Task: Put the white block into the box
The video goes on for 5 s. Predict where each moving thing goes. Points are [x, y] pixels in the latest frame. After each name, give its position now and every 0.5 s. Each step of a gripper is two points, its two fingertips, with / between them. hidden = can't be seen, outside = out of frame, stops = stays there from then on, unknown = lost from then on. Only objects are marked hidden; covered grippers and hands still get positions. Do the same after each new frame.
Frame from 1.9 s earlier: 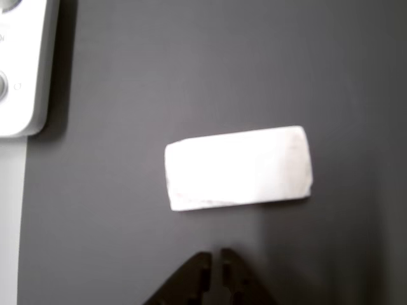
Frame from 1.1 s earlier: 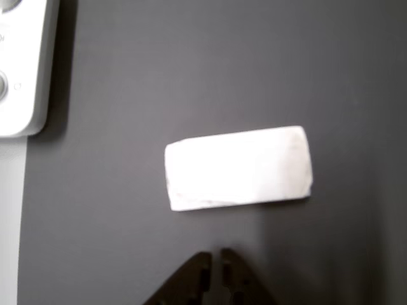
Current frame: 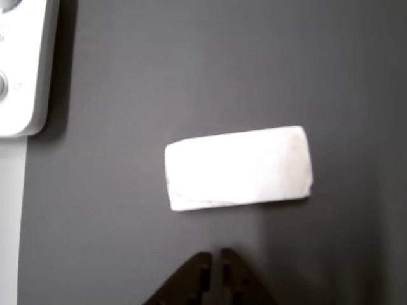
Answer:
white block: [238, 168] [233, 168] [193, 140] [191, 177] [203, 205] [196, 214] [200, 208] [191, 199] [183, 202] [171, 210] [165, 218]
black gripper: [207, 254]/[226, 250] [207, 254]/[226, 250] [207, 254]/[226, 250] [207, 254]/[226, 252] [207, 255]/[227, 253] [207, 255]/[226, 251] [206, 254]/[225, 250] [194, 251]/[225, 249] [86, 256]/[226, 249] [65, 257]/[226, 249] [80, 254]/[226, 249]

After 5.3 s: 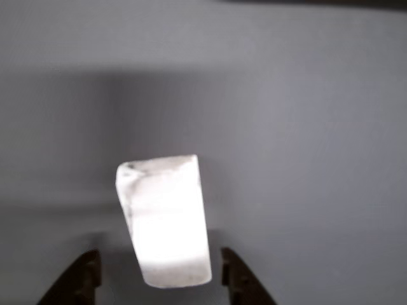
white block: [165, 220] [165, 229] [172, 236] [179, 235] [184, 234] stops
black gripper: [96, 251]/[226, 248] [105, 249]/[226, 249] [104, 249]/[225, 248] [135, 248]/[228, 249] [147, 247]/[229, 249] stops

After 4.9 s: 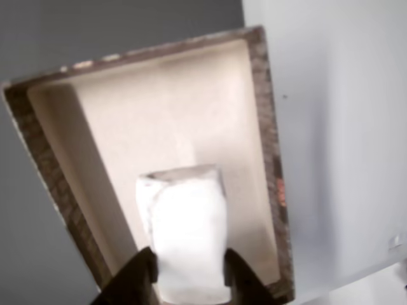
white block: [186, 233] [186, 232] [186, 232] [179, 229] [168, 224] [156, 220] [197, 201] [333, 245] hidden hidden hidden
black gripper: [150, 248]/[228, 249] [150, 247]/[228, 249] [151, 247]/[228, 248] [134, 249]/[227, 248] [105, 251]/[226, 248] [76, 254]/[225, 248] [104, 249]/[225, 248] [179, 248]/[225, 249] [205, 254]/[225, 251] stops

